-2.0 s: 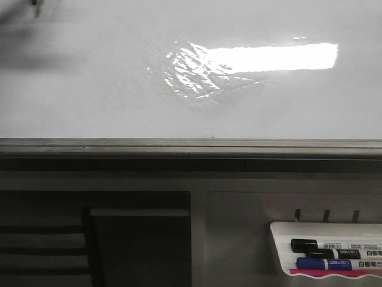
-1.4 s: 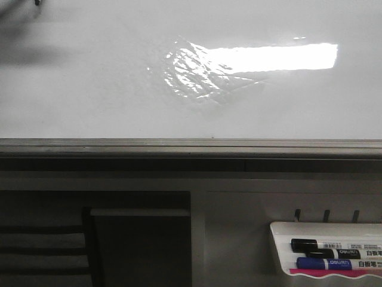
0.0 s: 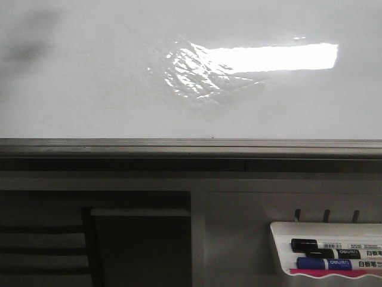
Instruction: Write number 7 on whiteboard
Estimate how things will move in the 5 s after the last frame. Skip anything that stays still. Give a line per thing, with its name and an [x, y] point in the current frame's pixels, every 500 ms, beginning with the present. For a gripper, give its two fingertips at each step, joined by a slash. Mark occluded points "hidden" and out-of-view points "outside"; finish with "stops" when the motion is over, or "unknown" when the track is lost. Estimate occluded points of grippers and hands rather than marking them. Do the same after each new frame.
whiteboard marker with taped red magnet: hidden [55, 35] [173, 55] [182, 48] [191, 40] [190, 42] [192, 40] [228, 15] [252, 15] [260, 30] [267, 46]
left gripper: outside outside [101, 94]/[103, 63] [116, 87]/[117, 55] [131, 79]/[131, 47] [129, 82]/[130, 48] [120, 75]/[123, 40] outside outside outside outside
right gripper: outside outside [255, 32]/[246, 17] [236, 38]/[230, 21] [217, 44]/[215, 25] [216, 42]/[214, 24] [220, 36]/[217, 18] outside outside outside [276, 42]/[294, 47]

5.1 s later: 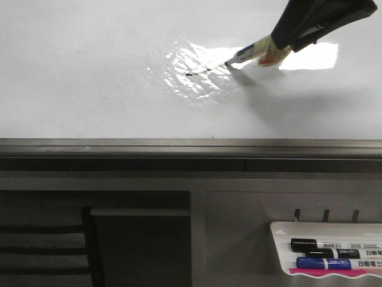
whiteboard marker with taped red magnet: [269, 49] [254, 96] [255, 51] [256, 35] [256, 33] [255, 31] [255, 31] [254, 32] [252, 31] [219, 26] [165, 19]
left gripper: outside outside [94, 14]/[98, 0] [135, 33]/[137, 14] [187, 57]/[185, 31] [217, 71]/[213, 40] [216, 70]/[212, 39] [216, 71]/[212, 40] [216, 73]/[212, 40] [188, 67]/[186, 33] [142, 54]/[144, 22]
right gripper: [276, 42]/[294, 47] [260, 92]/[278, 94] [287, 41]/[289, 28] [294, 23]/[291, 7] [292, 20]/[289, 4] [291, 18]/[288, 3] [290, 18]/[287, 3] [289, 18]/[286, 3] [287, 17]/[285, 3] outside outside

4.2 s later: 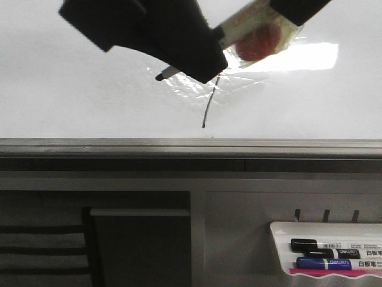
whiteboard marker with taped red magnet: [251, 31] [197, 23] [143, 16] [85, 32] [26, 49] [11, 57] stops
left gripper: [216, 74]/[212, 41] [170, 62]/[170, 29] [124, 49]/[127, 17] [71, 66]/[80, 32] [19, 83]/[32, 47] [20, 85]/[26, 49] outside outside outside outside outside

